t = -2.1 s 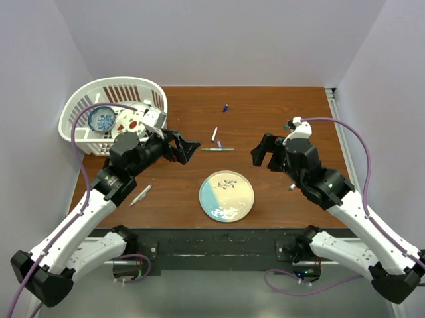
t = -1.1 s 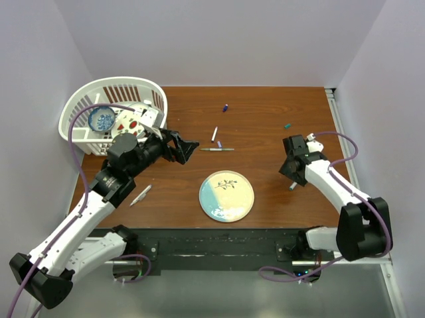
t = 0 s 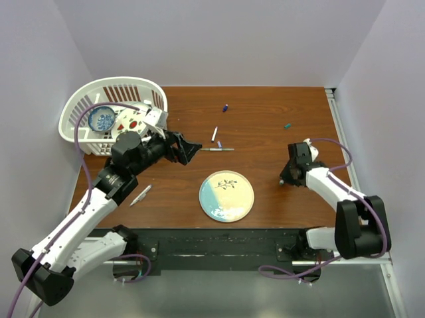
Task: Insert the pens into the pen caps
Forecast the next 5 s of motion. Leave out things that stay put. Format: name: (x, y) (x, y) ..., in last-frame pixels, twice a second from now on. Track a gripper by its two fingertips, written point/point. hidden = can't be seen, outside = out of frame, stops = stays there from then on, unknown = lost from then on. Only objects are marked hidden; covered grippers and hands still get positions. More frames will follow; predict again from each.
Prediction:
white marker pen: (289, 172) (258, 147) (252, 146) (248, 151) (249, 151) (236, 144) (198, 130) (185, 144) (185, 149) (185, 149) (189, 152)
robot's left gripper: (183, 135)/(201, 144) (213, 161)/(222, 166) (235, 154)/(242, 162) (246, 144)/(251, 150) (252, 149)/(254, 151) (250, 149)/(251, 149) (200, 128)/(200, 128) (189, 145)/(189, 145) stops
robot's right gripper: (283, 179)/(284, 179) (255, 153)/(255, 153) (250, 154)/(250, 154) (247, 159)/(248, 159) (247, 159)/(247, 159) (246, 162)/(254, 162) (267, 139)/(282, 145) (283, 123)/(292, 128) (288, 126)/(295, 131) (289, 126)/(295, 129) (293, 128)/(293, 128)

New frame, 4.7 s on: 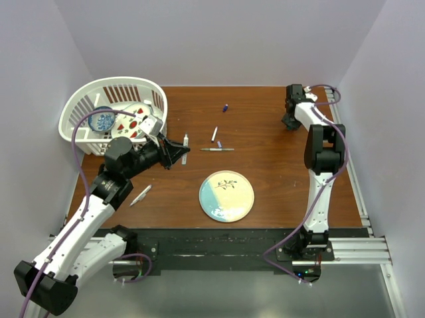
white marker pen: (185, 149) (191, 153) (203, 164) (209, 166) (211, 167) (210, 167) (210, 166) (210, 166) (210, 164) (208, 161) (206, 170)
teal pen cap: hidden hidden (258, 156) (234, 143) (218, 139) (216, 140) (216, 141) (216, 143) (216, 143) (212, 144) (210, 154)
robot's left gripper: (188, 147)/(188, 147) (188, 146)/(188, 146) (206, 162)/(206, 162) (215, 164)/(215, 164) (215, 165)/(215, 165) (214, 165)/(214, 165) (213, 164)/(213, 164) (213, 164)/(213, 164) (214, 159)/(214, 160) (211, 152)/(211, 153) (209, 171)/(209, 171)
robot's right gripper: (290, 125)/(295, 128) (290, 134)/(290, 134) (259, 153)/(259, 153) (231, 133)/(232, 133) (217, 142)/(217, 142) (217, 142)/(217, 142) (215, 143)/(215, 143) (214, 147)/(214, 147) (214, 147)/(214, 147) (202, 164)/(215, 160) (202, 161)/(214, 153)

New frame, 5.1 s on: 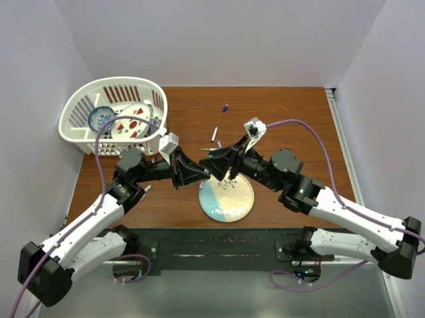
white marker pen: (205, 174) (205, 178) (206, 181) (208, 182) (208, 180) (208, 174) (208, 170) (207, 166) (203, 160) (224, 149) (261, 168)
teal pen cap: (211, 158) hidden hidden hidden hidden hidden hidden hidden (208, 142) (228, 133) hidden
robot's left gripper: (210, 173)/(210, 174) (210, 178)/(210, 179) (210, 180)/(210, 180) (213, 180)/(213, 180) (213, 178)/(213, 178) (214, 170)/(214, 170) (214, 167)/(214, 168) (212, 163)/(212, 163) (207, 155)/(207, 156) (200, 140)/(206, 157) (172, 139)/(191, 142)
robot's right gripper: (200, 161)/(209, 153) (198, 160)/(202, 155) (199, 164)/(200, 163) (203, 166)/(204, 165) (205, 165)/(206, 164) (205, 157)/(206, 157) (205, 156)/(206, 155) (205, 150)/(206, 150) (197, 150)/(198, 149) (212, 140)/(214, 139) (264, 161)/(266, 161)

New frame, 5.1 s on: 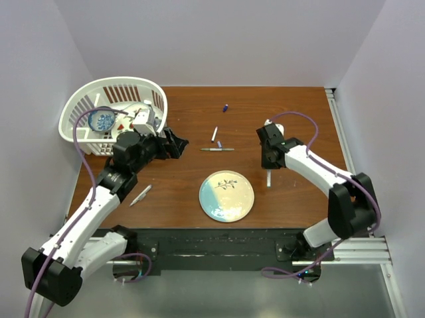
white marker pen: (269, 174) (272, 183) (272, 183) (272, 183) (272, 183) (272, 183) (272, 183) (272, 183) hidden hidden hidden
thin grey-green pen: (217, 150) (217, 150) (217, 150) (217, 150) (217, 150) (217, 153) (214, 157) (211, 147) (205, 153) (205, 157) (205, 164)
robot's left gripper: (167, 139)/(186, 140) (148, 140)/(169, 135) (149, 143)/(169, 141) (148, 142)/(170, 142) (149, 141)/(170, 141) (147, 140)/(169, 140) (147, 140)/(168, 140) (166, 145)/(182, 145) (186, 136)/(198, 137) (200, 137)/(201, 137) (205, 144)/(205, 144)
robot's right gripper: (268, 166)/(270, 166) (268, 174)/(275, 174) (247, 150)/(257, 149) (230, 151)/(237, 145) (226, 152)/(231, 145) (222, 155)/(224, 151) (221, 164)/(222, 163) (217, 155)/(217, 155) (208, 159)/(209, 159) (206, 162)/(206, 161) (200, 170)/(204, 165)

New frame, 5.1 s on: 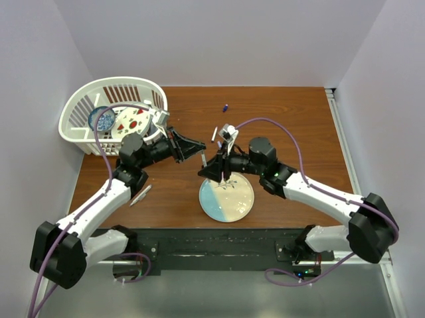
thin grey-green pen: (205, 166) (206, 167) (213, 160) (215, 161) (216, 161) (216, 162) (217, 161) (219, 161) (221, 161) (224, 162) (228, 161)
clear pen cap: (142, 197) (142, 197) (142, 197) (142, 197) hidden hidden hidden hidden hidden hidden (181, 182)
robot's left gripper: (205, 145)/(205, 145) (197, 142)/(204, 146) (154, 160)/(164, 152) (137, 190)/(146, 180) (136, 199)/(144, 190) (139, 200)/(146, 192) (139, 200)/(144, 195) (148, 200)/(153, 194) (170, 184)/(175, 179) (176, 182)/(181, 178) (170, 186)/(186, 177)
robot's right gripper: (198, 173)/(201, 168) (200, 176)/(200, 176) (206, 172)/(206, 171) (208, 172)/(209, 171) (209, 173)/(210, 172) (209, 173)/(210, 172) (210, 173)/(210, 173) (211, 173)/(211, 172) (214, 172)/(215, 171) (217, 172)/(218, 171) (219, 171)/(220, 170)

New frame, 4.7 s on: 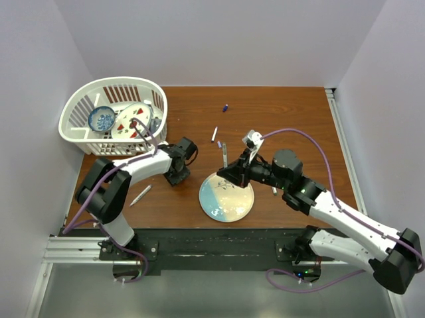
thin grey-green pen: (225, 162) (231, 161) (247, 156) (252, 157) (255, 158) (246, 169) (223, 181) (215, 184) stops
clear pen cap: hidden (181, 182) (181, 182) hidden hidden (203, 157) (203, 153) (205, 152) (207, 154) stops
robot's left gripper: (176, 183)/(182, 178) (172, 178)/(187, 173) (178, 166)/(189, 173) (177, 180)/(182, 186) (184, 185)/(184, 185) (199, 169)/(199, 169) (206, 155)/(206, 155) (206, 153)/(206, 153) (210, 156)/(210, 156) stops
robot's right gripper: (218, 172)/(218, 171) (222, 171)/(222, 170) (235, 166)/(236, 165) (240, 167)/(241, 166) (242, 168)/(243, 167) (238, 177)/(238, 176) (214, 192)/(214, 191) (207, 195)/(207, 194) stops

